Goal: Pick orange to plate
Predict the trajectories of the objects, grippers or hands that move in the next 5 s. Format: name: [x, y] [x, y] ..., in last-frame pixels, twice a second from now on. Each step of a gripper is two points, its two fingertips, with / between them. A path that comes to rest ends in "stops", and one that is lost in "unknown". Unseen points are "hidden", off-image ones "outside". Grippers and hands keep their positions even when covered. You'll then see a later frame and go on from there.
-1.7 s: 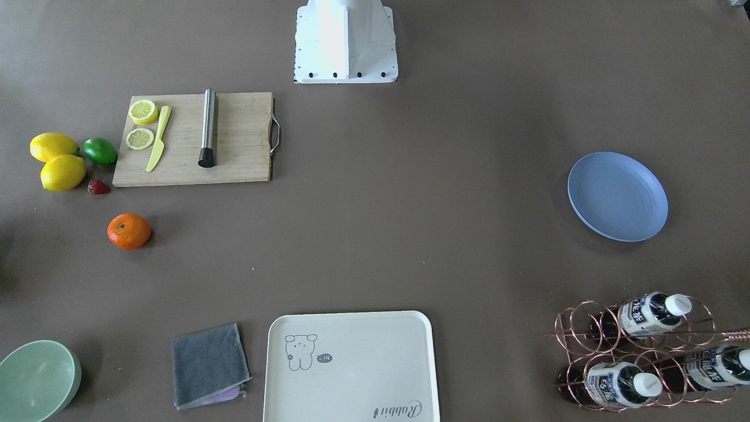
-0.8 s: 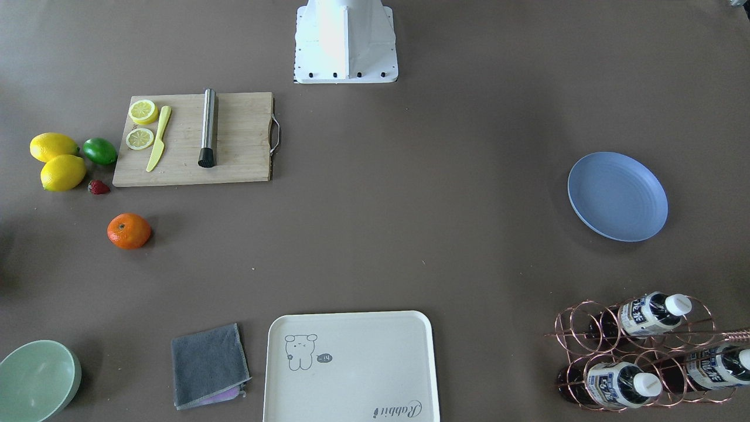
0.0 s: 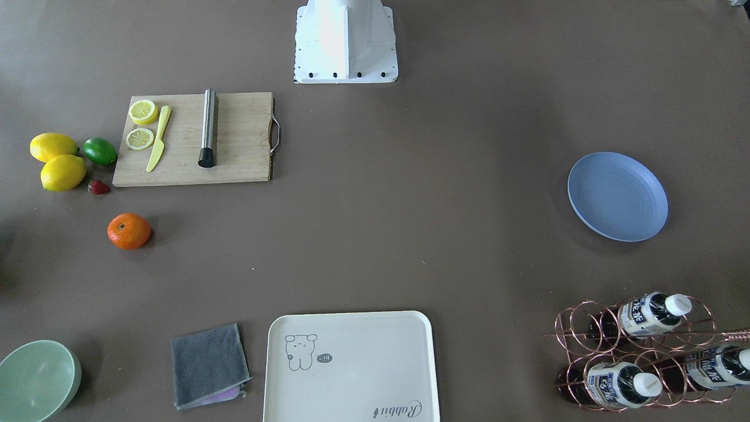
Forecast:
robot's left gripper: outside outside outside outside outside outside outside outside [729, 206]/[690, 199] [688, 208]/[652, 201] [670, 206]/[643, 201]

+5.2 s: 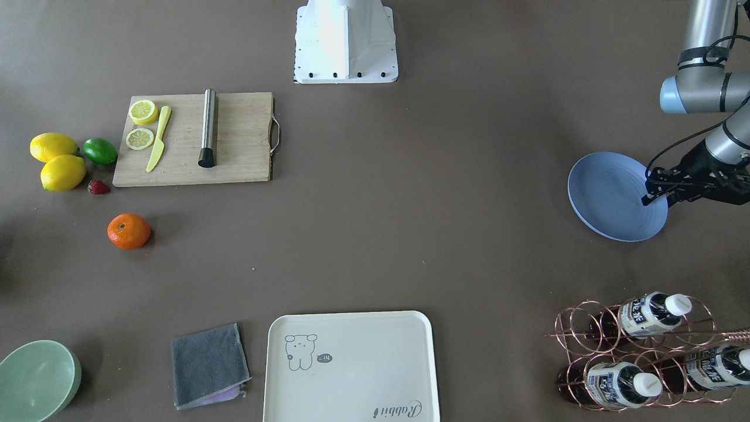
blue plate: [618, 197] [609, 194] [580, 196] [537, 201] [472, 193] [404, 183] [337, 173] [331, 180] [340, 190] [348, 200] [348, 200]
orange: [129, 231] [129, 231] [129, 231] [129, 231] [129, 231] [129, 231] [129, 231] [129, 231] [129, 231] [129, 231] [153, 226]
robot's left gripper: [662, 206]/[644, 202] [651, 201]/[647, 200] [644, 203]/[642, 202] [589, 201]/[588, 201] [493, 190]/[492, 190] [395, 176]/[394, 176] [372, 162]/[370, 162] [386, 177]/[384, 177] [395, 186]/[393, 187] [418, 188]/[390, 191] [425, 189]/[393, 192]
robot's right gripper: outside outside outside outside [74, 228]/[23, 239] [136, 229]/[88, 239] [136, 233]/[89, 241] [136, 235]/[90, 242] [142, 233]/[96, 240] [152, 233]/[107, 240] [159, 230]/[124, 237]

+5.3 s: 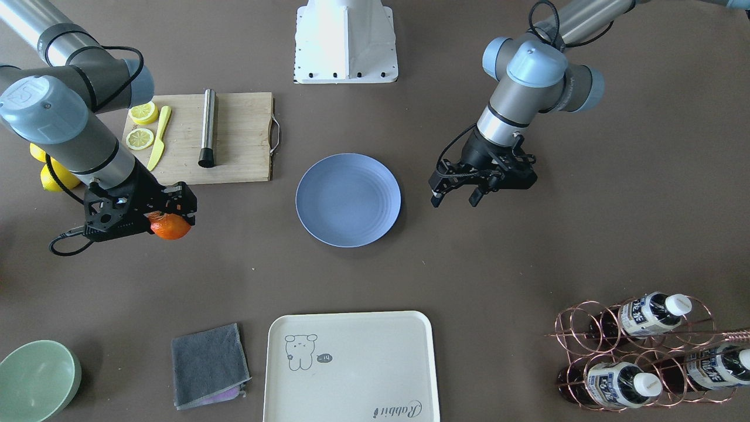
orange: [170, 223] [255, 199] [321, 184] [344, 188] [349, 190] stops
robot's left gripper: [469, 203]/[434, 203] [589, 212]/[547, 206] [670, 203]/[627, 197] [690, 201]/[649, 197] [692, 202]/[652, 198] [694, 198]/[654, 195] [732, 184]/[688, 181] outside outside stops
robot's right gripper: [191, 223]/[156, 231] [290, 203]/[255, 211] [343, 186]/[311, 192] [362, 193]/[331, 197] [369, 193]/[332, 199] [348, 200]/[303, 209] [219, 203]/[174, 207] [59, 219]/[9, 226] outside outside outside

